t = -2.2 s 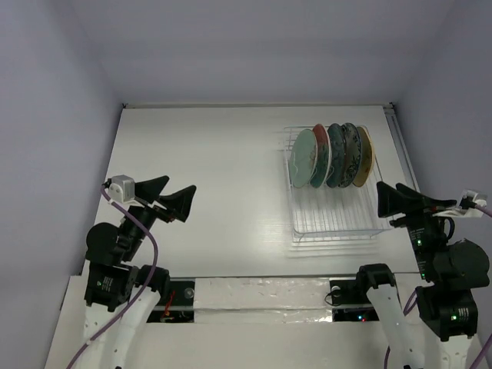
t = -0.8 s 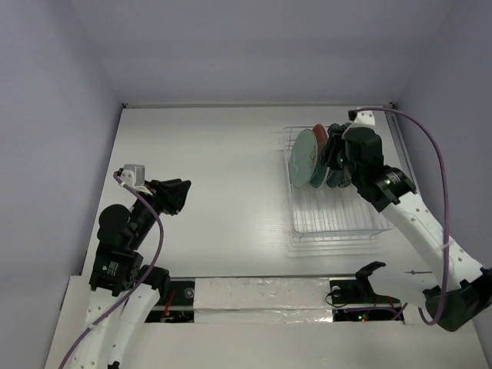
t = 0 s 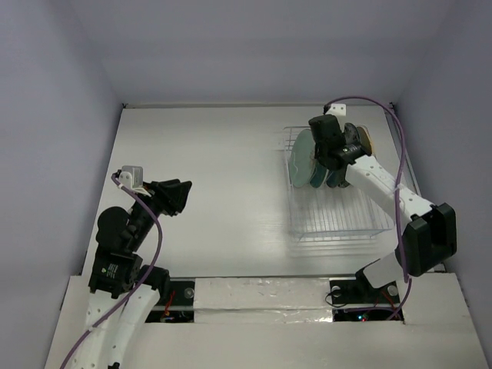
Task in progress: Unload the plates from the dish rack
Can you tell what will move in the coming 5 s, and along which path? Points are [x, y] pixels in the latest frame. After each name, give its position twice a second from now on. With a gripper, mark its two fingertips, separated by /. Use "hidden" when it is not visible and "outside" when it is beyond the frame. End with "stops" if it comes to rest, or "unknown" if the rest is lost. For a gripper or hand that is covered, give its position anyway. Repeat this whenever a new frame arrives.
red plate with teal flower: [320, 156] [325, 149] [319, 131] [268, 134] [208, 169] [210, 174] [212, 179] stops
light green plate: [303, 158] [303, 158] [303, 158] [303, 158] [303, 158] [303, 158] [303, 158] [303, 158] [303, 158] [303, 158] [295, 148]
right gripper: [316, 157]/[325, 156] [324, 151]/[331, 151] [328, 134]/[333, 136] [285, 136]/[290, 139] [223, 162]/[228, 166] [223, 169]/[231, 174] [222, 177]/[234, 182] [238, 176]/[252, 181] [271, 170]/[283, 172] [304, 163]/[315, 164] [301, 150]/[307, 152]

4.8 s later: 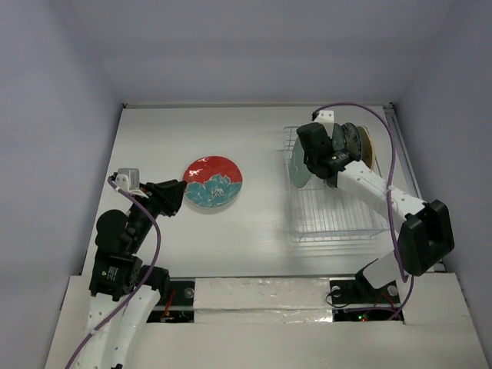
light green plate: [303, 158] [286, 136] [249, 138] [224, 163] [212, 177] [213, 182] stops
dark teal plate: [334, 155] [334, 155] [334, 155] [334, 155] [334, 155] [334, 155] [334, 155] [334, 155] [334, 155] [334, 155] [343, 149]
right gripper: [304, 160]/[311, 161] [297, 139]/[301, 142] [265, 140]/[270, 144] [239, 162]/[244, 166] [226, 174]/[233, 179] [222, 183]/[234, 186] [236, 183]/[247, 185] [301, 163]/[313, 165] [325, 159]/[337, 160] [328, 159]/[337, 160] [339, 153]/[345, 153]

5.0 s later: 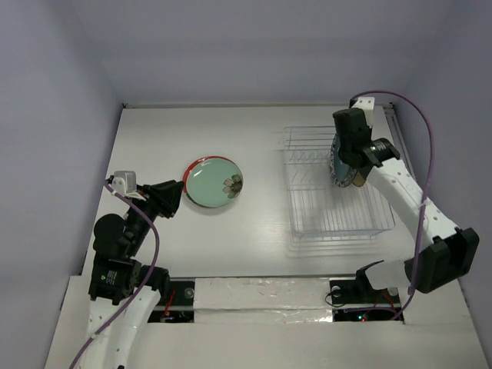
dark teal plate: [344, 148] [296, 141] [246, 151] [220, 169] [213, 178] stops
white plate with blue floral rim: [347, 155] [347, 155] [347, 155] [347, 155] [347, 155] [347, 155] [347, 155] [347, 155] [347, 155] [343, 151] [329, 140]
right gripper: [340, 152]/[346, 153] [306, 146]/[311, 149] [262, 155]/[266, 159] [235, 172]/[240, 175] [225, 180]/[233, 184] [217, 181]/[235, 185] [233, 188]/[247, 187] [304, 157]/[317, 160] [339, 165]/[351, 167] [339, 162]/[348, 163] [333, 154]/[340, 156]

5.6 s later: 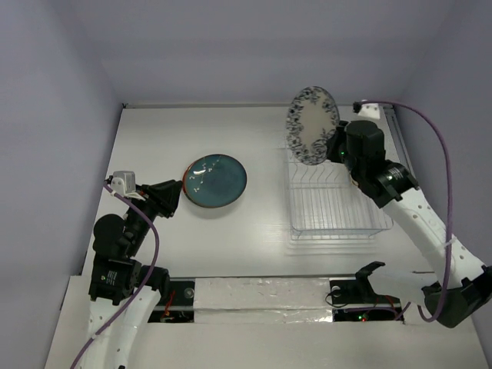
white plate with blue floral rim: [313, 125] [269, 143] [237, 159] [212, 174] [213, 177] stops
tan plate with bird design: [361, 156] hidden hidden [361, 156] [361, 156] [361, 156] [361, 156] [361, 156] [361, 156] [358, 150] [351, 137]
right gripper: [326, 144]/[331, 148] [282, 156]/[287, 160] [248, 168]/[254, 173] [220, 181]/[231, 186] [247, 173]/[256, 181] [288, 165]/[293, 175] [347, 172]/[359, 174] [351, 167]/[362, 168] [351, 161]/[359, 162] [352, 156]/[359, 158] [354, 147]/[360, 150]

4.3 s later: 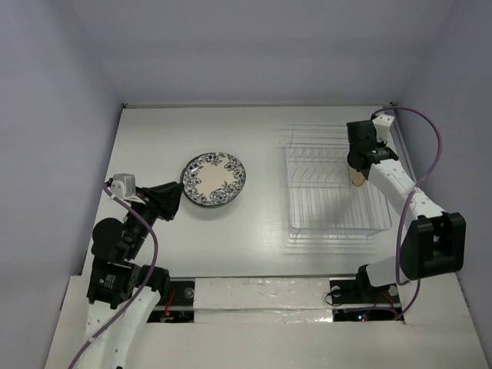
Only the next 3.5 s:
tan plate with bird design: [361, 156] [354, 143] [347, 130] [247, 152] [217, 168] [212, 176] stops
white wire dish rack: [336, 180] [333, 184] [330, 188] stops
left gripper: [175, 182]/[183, 184] [175, 182]/[183, 184] [175, 182]/[183, 184] [175, 182]/[183, 184] [175, 181]/[183, 184] [175, 181]/[183, 184] [172, 181]/[187, 184] [167, 181]/[193, 185]
right gripper: [351, 160]/[358, 161] [353, 151]/[359, 154] [356, 143]/[360, 146] [266, 152]/[271, 156] [236, 163]/[241, 167] [225, 172]/[238, 176] [248, 167]/[265, 177] [295, 154]/[307, 177]

